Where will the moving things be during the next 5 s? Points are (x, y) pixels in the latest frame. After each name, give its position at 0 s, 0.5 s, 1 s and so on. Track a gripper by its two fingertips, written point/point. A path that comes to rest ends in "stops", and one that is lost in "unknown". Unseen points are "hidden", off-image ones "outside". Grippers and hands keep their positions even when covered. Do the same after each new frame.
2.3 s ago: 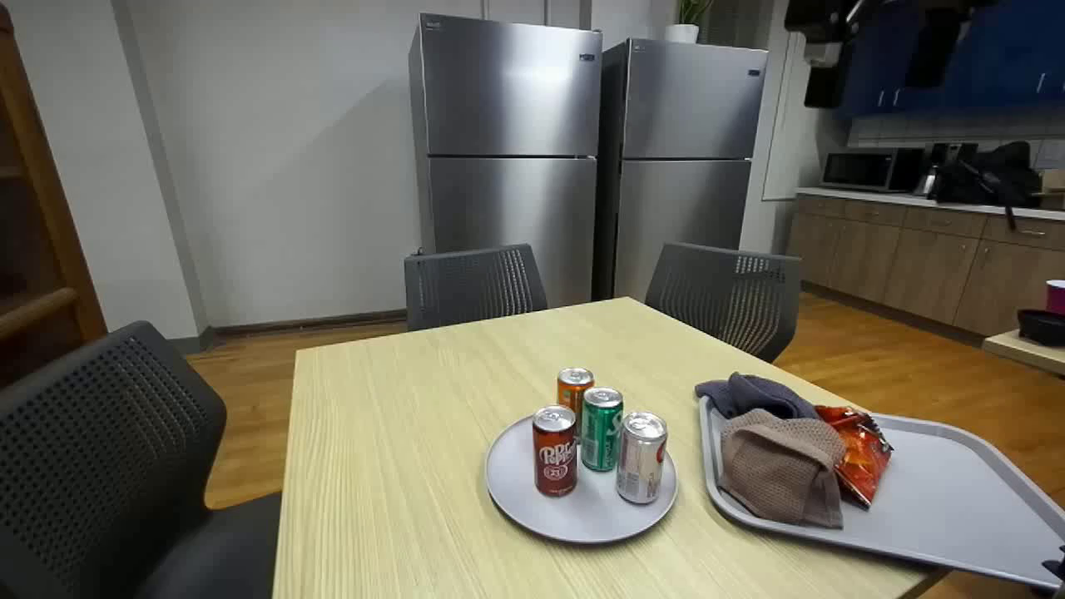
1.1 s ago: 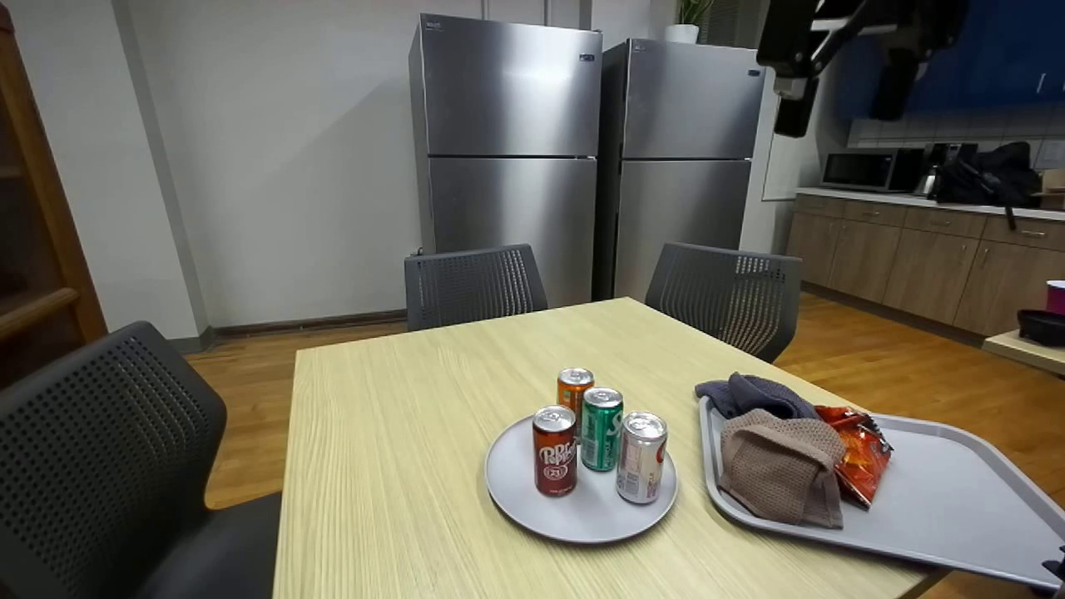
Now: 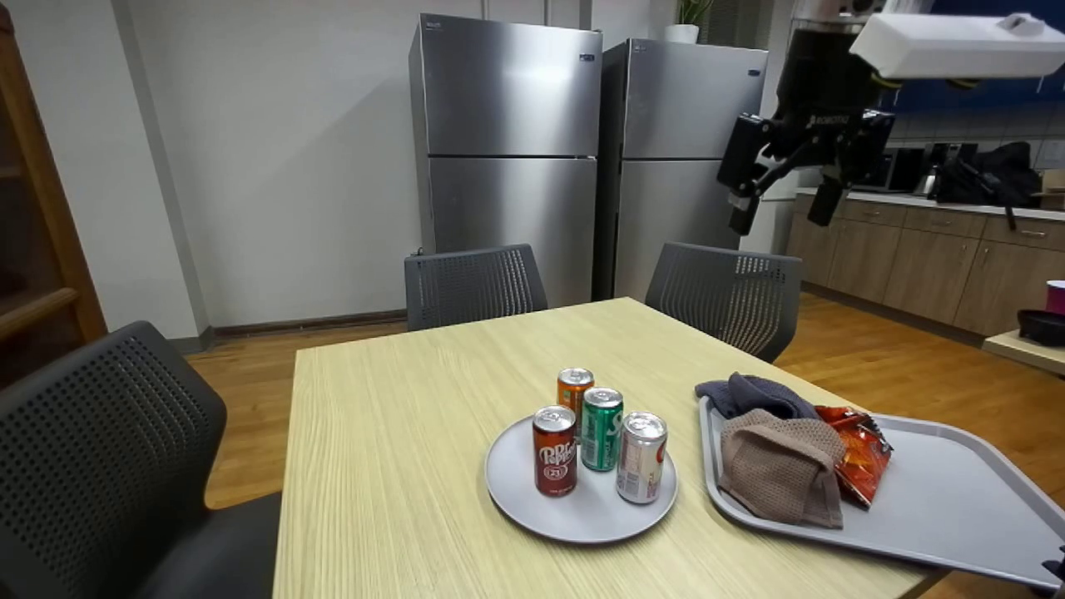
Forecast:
gripper: (811, 220)/(742, 231) (817, 260)/(751, 272) (835, 292)/(776, 308) (846, 319)/(791, 337) (843, 320)/(789, 338) (843, 322)/(788, 340) (835, 338)/(780, 355) (821, 352)/(769, 370) (802, 362)/(754, 383) (789, 384)/(744, 406) (791, 388)/(748, 412)

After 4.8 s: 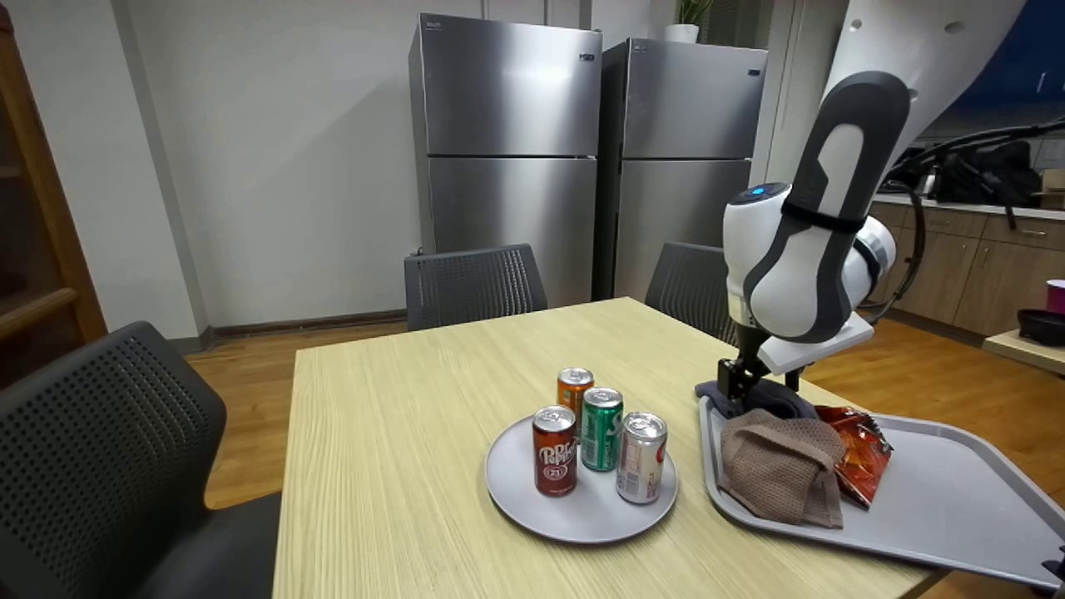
dark grey cloth: (759, 401) (759, 401) (758, 401) (755, 397) (755, 375) (759, 346) (759, 340) (756, 345) (749, 351) stops
gripper: (789, 389)/(745, 411) (792, 390)/(753, 412) (781, 402)/(768, 410) (777, 396)/(772, 399) (774, 355)/(769, 358) (778, 327)/(772, 329) (785, 326)/(779, 328) (777, 335)/(771, 336) (770, 342)/(762, 344) (783, 331)/(747, 341) (789, 321)/(743, 334)

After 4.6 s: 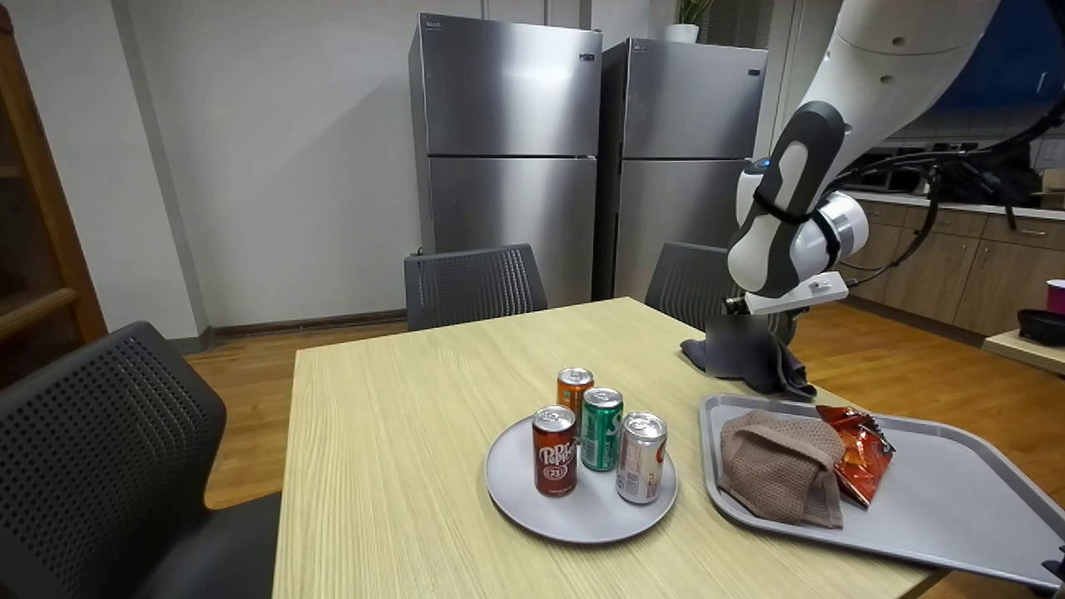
gripper: (785, 328)/(745, 339) (791, 321)/(745, 334) (819, 329)/(769, 342) (859, 340)/(803, 354) (897, 372)/(830, 382) (898, 373)/(831, 383) (905, 383)/(833, 387) (905, 409)/(828, 404) (890, 421)/(815, 411) (886, 422)/(813, 412) (865, 426)/(830, 421)

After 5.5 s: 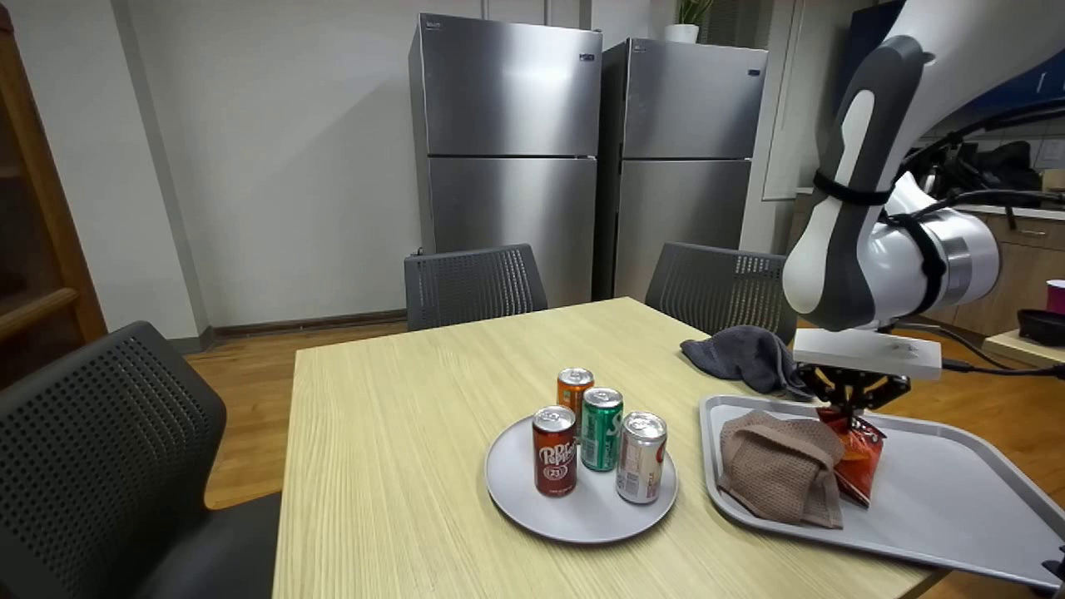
red chip bag: (849, 453) (845, 432) (840, 411) (832, 394) (820, 391) (808, 389) (800, 400) (797, 423) (793, 451) (778, 476) (752, 508)
gripper: (847, 425)/(847, 425) (848, 416)/(848, 416) (848, 387)/(847, 387) (841, 369)/(840, 369) (825, 357)/(824, 357) (809, 351)/(808, 351) (794, 362)/(793, 362) (785, 383)/(785, 383) (775, 409)/(774, 409) (757, 432)/(757, 432) (739, 455)/(738, 455)

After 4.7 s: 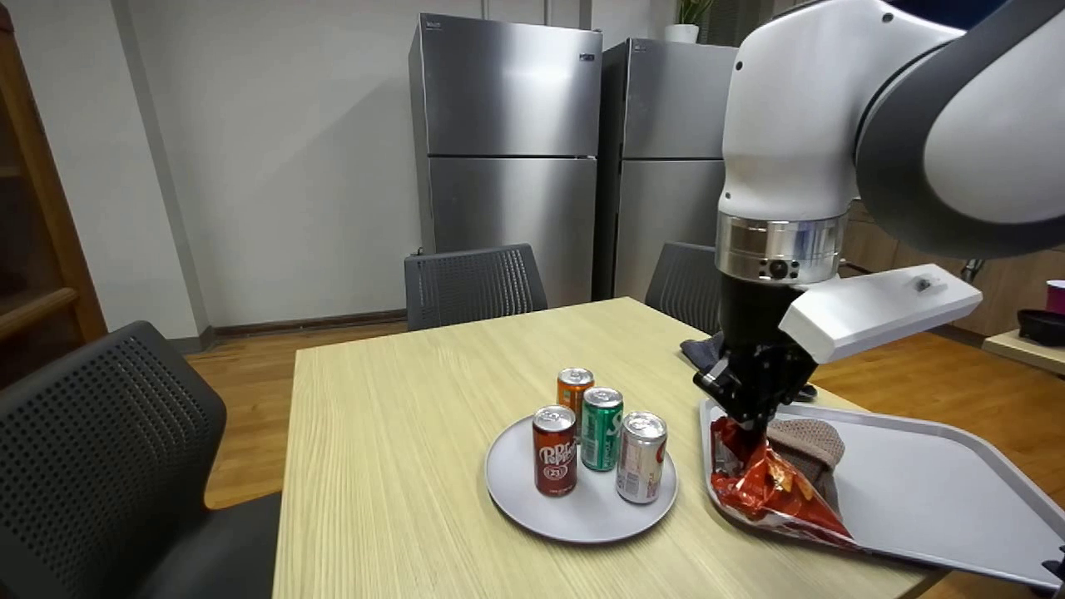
red chip bag: (770, 488) (737, 526) (701, 542) (689, 548) (686, 562) (694, 575) (697, 579) (691, 573) (679, 564) stops
gripper: (749, 440)/(748, 441) (723, 477)/(723, 478) (685, 495)/(685, 495) (672, 497)/(672, 497) (668, 513)/(667, 513) (683, 534)/(682, 534) (691, 538)/(691, 539) (692, 529)/(683, 532) (711, 511)/(660, 527) (717, 476)/(644, 495) (728, 432)/(655, 446)

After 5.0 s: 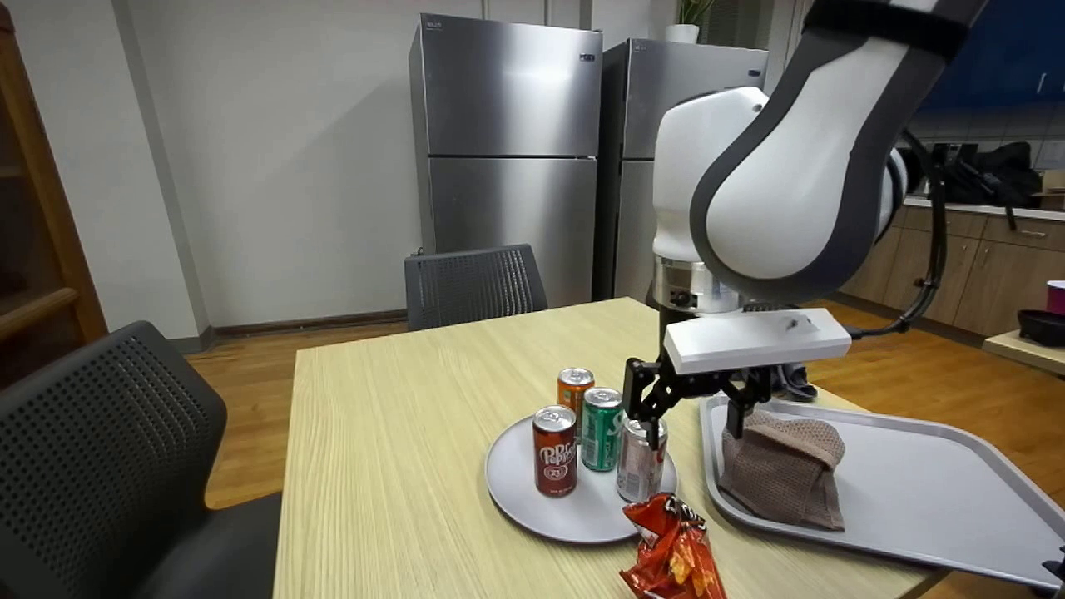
gripper: (728, 432)/(655, 446) (773, 398)/(698, 406) (822, 399)/(742, 394) (856, 414)/(774, 401) (859, 417)/(776, 405) (842, 419)/(761, 406) (847, 433)/(767, 414) (859, 448)/(780, 423) (854, 464)/(777, 437) (845, 470)/(771, 442) (842, 476)/(769, 448)

